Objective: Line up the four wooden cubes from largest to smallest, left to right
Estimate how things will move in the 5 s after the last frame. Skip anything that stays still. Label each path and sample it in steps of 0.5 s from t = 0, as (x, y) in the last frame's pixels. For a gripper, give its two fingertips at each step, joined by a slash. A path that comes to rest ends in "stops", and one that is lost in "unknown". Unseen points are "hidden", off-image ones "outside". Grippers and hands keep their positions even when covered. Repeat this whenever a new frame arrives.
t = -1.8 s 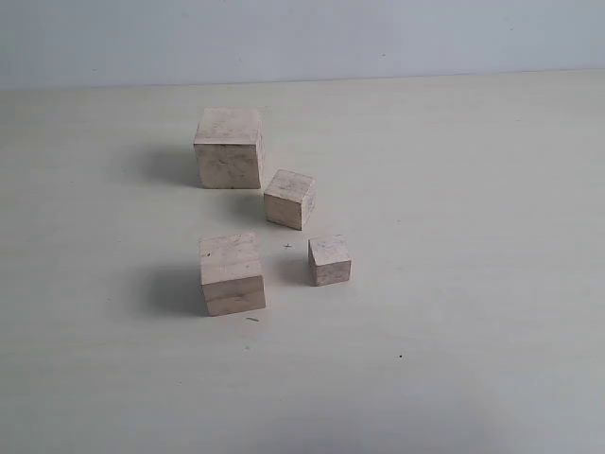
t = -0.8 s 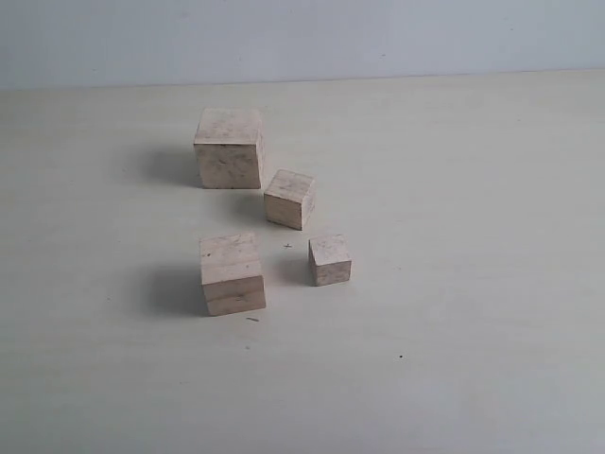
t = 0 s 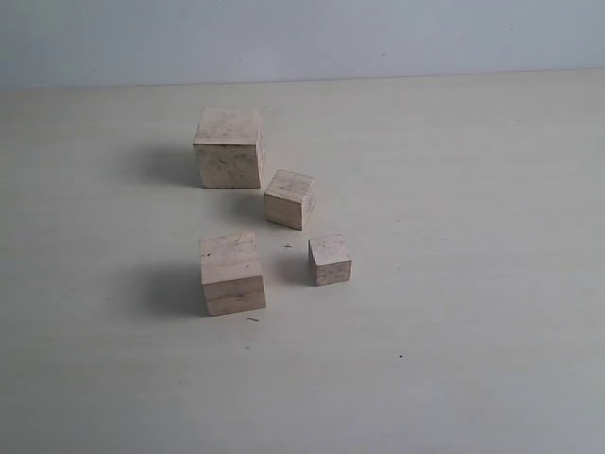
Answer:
robot's right gripper: outside outside outside outside outside (245, 139)/(245, 139) (219, 124)/(220, 124) (208, 40)/(208, 40) (172, 106)/(236, 96) (175, 97)/(257, 92) (177, 73)/(258, 78)

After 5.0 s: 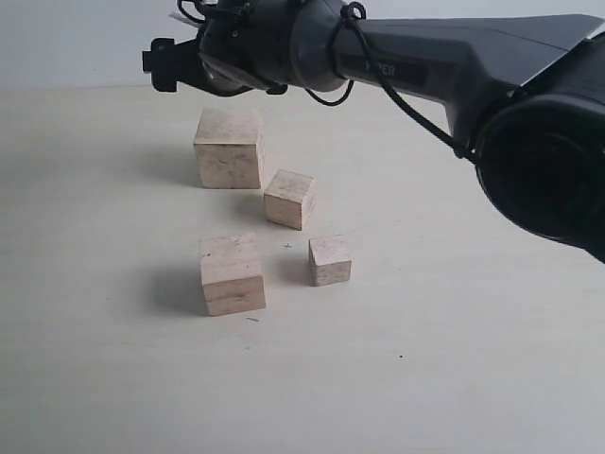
largest wooden cube: (230, 149) (230, 149) (230, 149) (212, 141) (197, 140) (187, 166) (178, 191) (165, 200) (171, 210) (173, 212) (177, 211)
robot's right gripper: (177, 73)/(258, 78) (186, 91)/(262, 97) (199, 113)/(272, 116) (203, 125)/(265, 130) (142, 128)/(200, 94) (127, 169)/(160, 116) (147, 211)/(152, 151) (142, 226)/(147, 167) (147, 238)/(154, 182) (148, 237)/(157, 182) (155, 236)/(164, 181)

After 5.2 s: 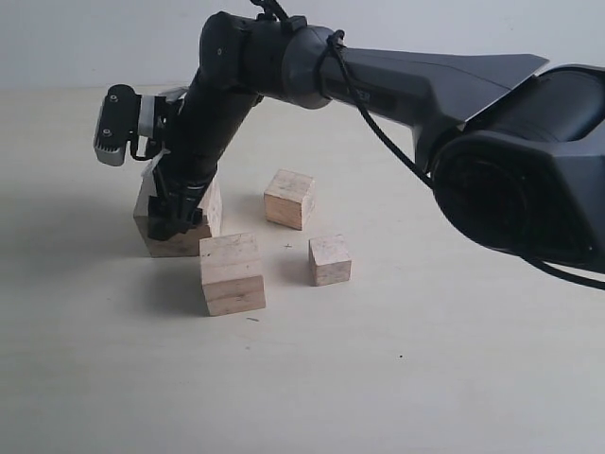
robot's right gripper: (157, 236)/(166, 180) (161, 242)/(171, 182) (160, 239)/(168, 178) (155, 239)/(162, 179) (137, 227)/(149, 166) (141, 236)/(151, 176) (111, 202)/(130, 136) (124, 104)/(126, 103) (177, 152)/(178, 152) (163, 171)/(164, 171) (234, 169)/(234, 168)

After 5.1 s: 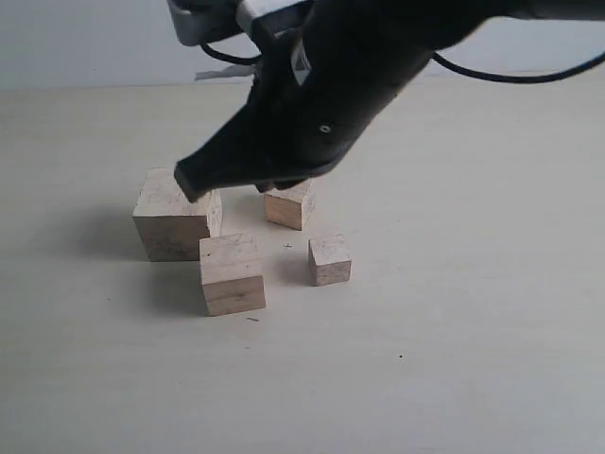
robot's right gripper: (255, 182)/(255, 182) (298, 258)/(299, 258) (274, 247)/(275, 246) (286, 266)/(286, 266) (282, 243)/(282, 243) (276, 256)/(276, 256) (204, 262)/(204, 262) (209, 226)/(223, 221) (172, 262)/(260, 234) (190, 271)/(272, 245) (201, 289)/(262, 269)

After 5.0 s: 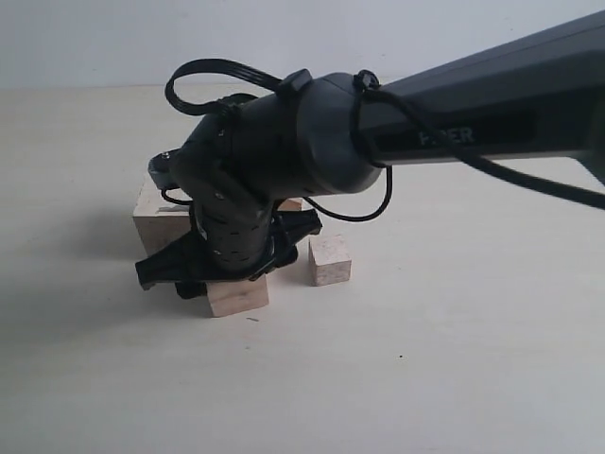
second-largest wooden cube: (234, 274) (244, 266) (269, 255) (275, 221) (269, 224) (254, 216) (247, 217) (239, 218) (235, 221) (238, 226) (238, 227)
second-smallest wooden cube: (289, 199) (289, 199) hidden hidden hidden hidden hidden hidden (289, 185) stops
smallest wooden cube: (329, 260) (329, 260) (333, 257) (348, 246) stops
robot's right gripper: (201, 289)/(262, 269) (246, 293)/(285, 241) (278, 267)/(298, 221) (287, 243)/(288, 194) (282, 244)/(275, 196) (266, 236)/(260, 190) (258, 241)/(252, 195) (243, 240)/(242, 194) (243, 240)/(242, 194) (241, 238)/(241, 190) (238, 223)/(246, 177)

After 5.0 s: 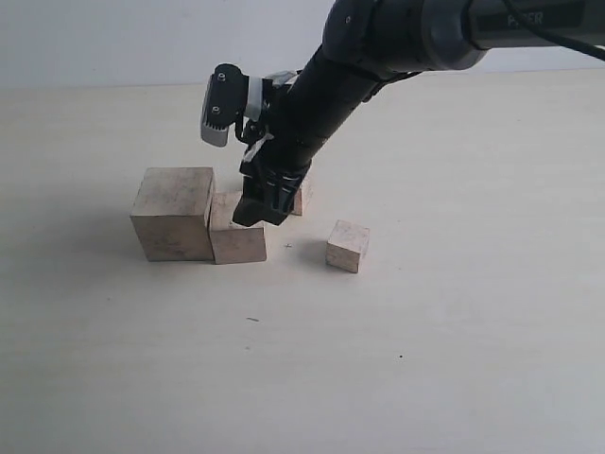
robot's right gripper: (238, 223)/(246, 177) (237, 235)/(245, 189) (233, 231)/(243, 186) (232, 226)/(243, 180) (237, 163)/(257, 120) (317, 129)/(337, 83) (361, 125)/(388, 87) (327, 156)/(351, 124) (300, 173)/(326, 132) (293, 194)/(315, 153) (293, 203)/(314, 165)

